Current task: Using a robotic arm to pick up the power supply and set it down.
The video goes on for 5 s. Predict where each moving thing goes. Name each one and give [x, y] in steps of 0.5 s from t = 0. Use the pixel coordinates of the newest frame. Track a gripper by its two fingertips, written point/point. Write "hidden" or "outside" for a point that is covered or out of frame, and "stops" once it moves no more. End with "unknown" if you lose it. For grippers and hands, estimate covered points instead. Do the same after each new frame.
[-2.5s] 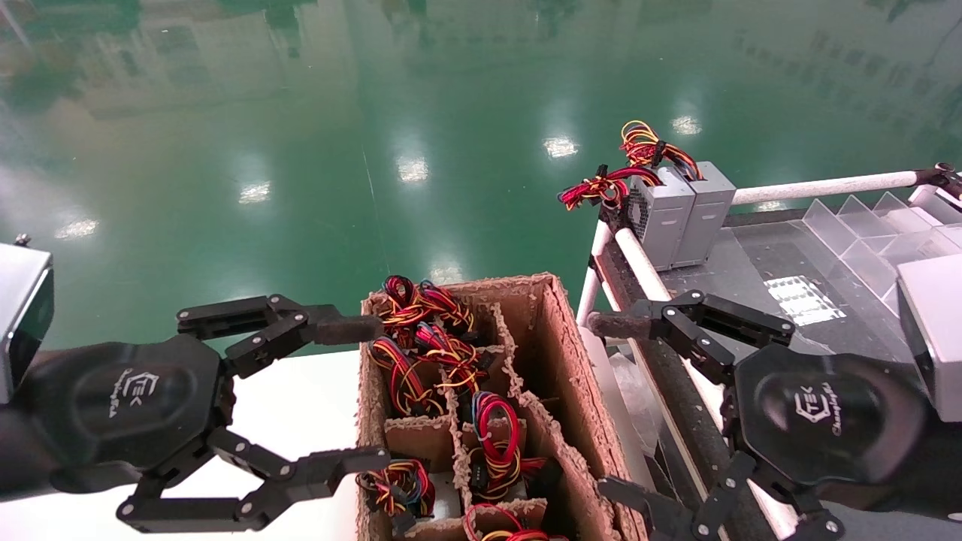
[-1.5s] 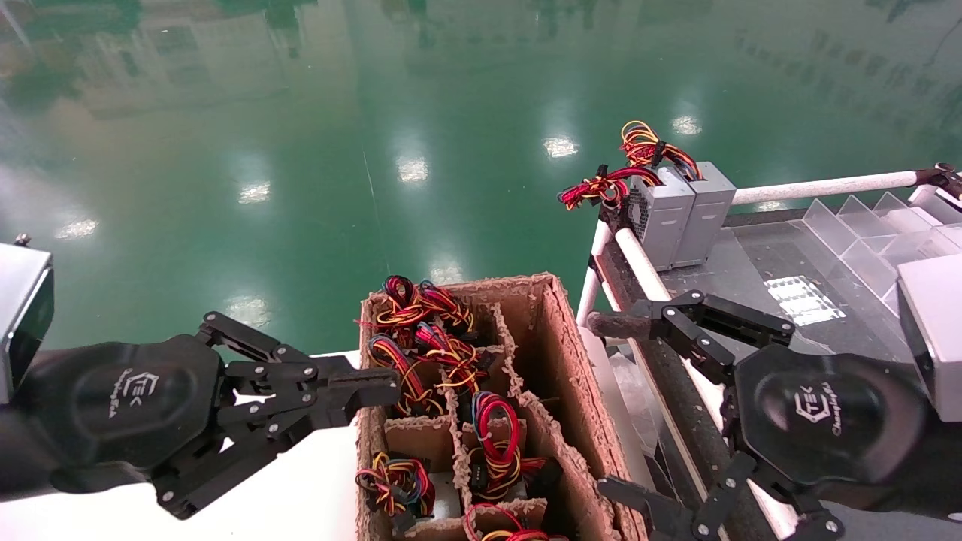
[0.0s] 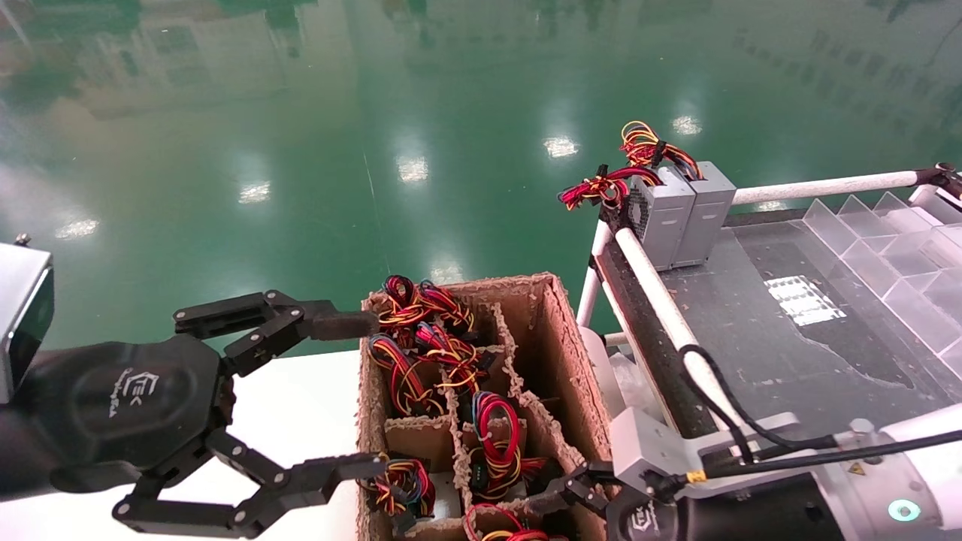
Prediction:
gray power supply with colored cables: [516, 533] [515, 533] [515, 533] [515, 533] [520, 533] [520, 533] [516, 533] [512, 529] [518, 507] [558, 437] [630, 307]
robot's left gripper: [315, 418]/[324, 325] [299, 439]/[313, 311] stops
robot's right gripper: outside/[526, 515] outside/[520, 530] outside outside/[513, 532] outside/[519, 519] outside/[515, 529] outside/[511, 539] [502, 536]/[503, 532] [506, 481]/[506, 477] [542, 342]/[543, 340] [631, 195]/[632, 194]

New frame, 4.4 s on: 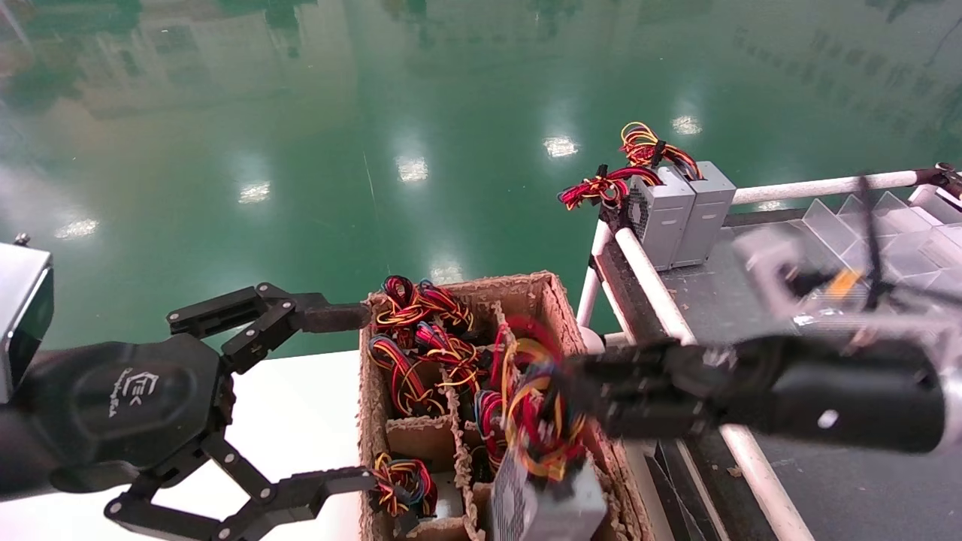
gray power supply with colored cables: [544, 463] [616, 333] [702, 246] [761, 230] [747, 224] [749, 217] [762, 210] [773, 206] [780, 209] [780, 196] [765, 189]
robot's right gripper: [532, 375]/[533, 372] [607, 218]/[608, 217] [735, 152]/[736, 152] [801, 168]/[803, 169] [779, 166]/[781, 166] [783, 144]/[785, 144] [805, 133]/[808, 133] [812, 130]/[814, 131] [823, 133]/[825, 134] [819, 124]/[822, 125] [786, 119]/[789, 120]

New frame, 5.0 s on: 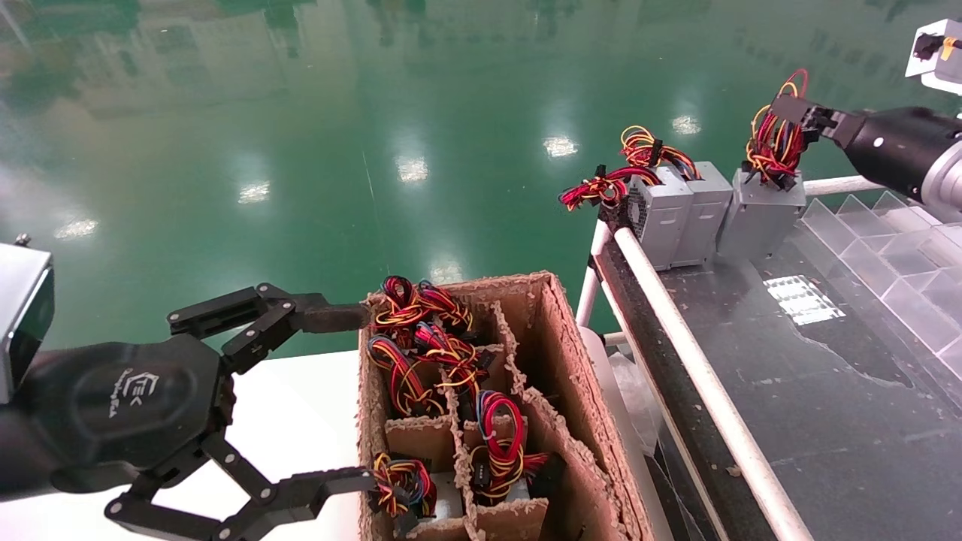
gray power supply with colored cables: [765, 189] [756, 207] [758, 208] [759, 209] [763, 212] [758, 228] [706, 226] [700, 230] [702, 233] [700, 230] [708, 227]
robot's right gripper: [786, 119]/[789, 120] [778, 139]/[780, 139] [780, 141]/[783, 142] [788, 133]/[790, 134] [800, 142]/[802, 143] [786, 153]/[788, 153] [722, 153]/[724, 154] [701, 163]/[703, 164] [699, 166]/[701, 167] [700, 158]/[702, 159] [710, 151]/[712, 152]

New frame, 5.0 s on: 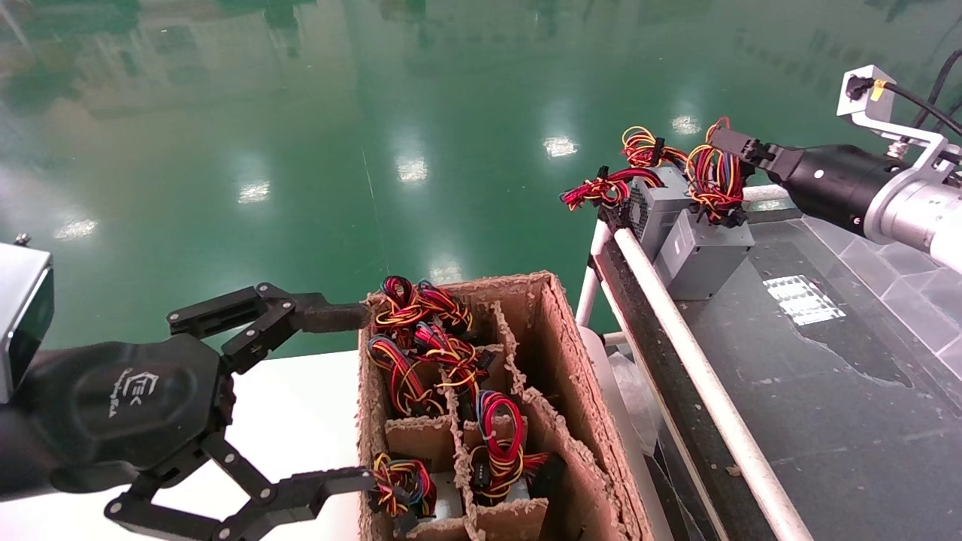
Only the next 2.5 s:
robot's right gripper: [710, 151]/[712, 152] [704, 147]/[711, 150] [705, 127]/[730, 135] [729, 63]/[770, 77] [723, 30]/[765, 47] [658, 70]/[697, 75]

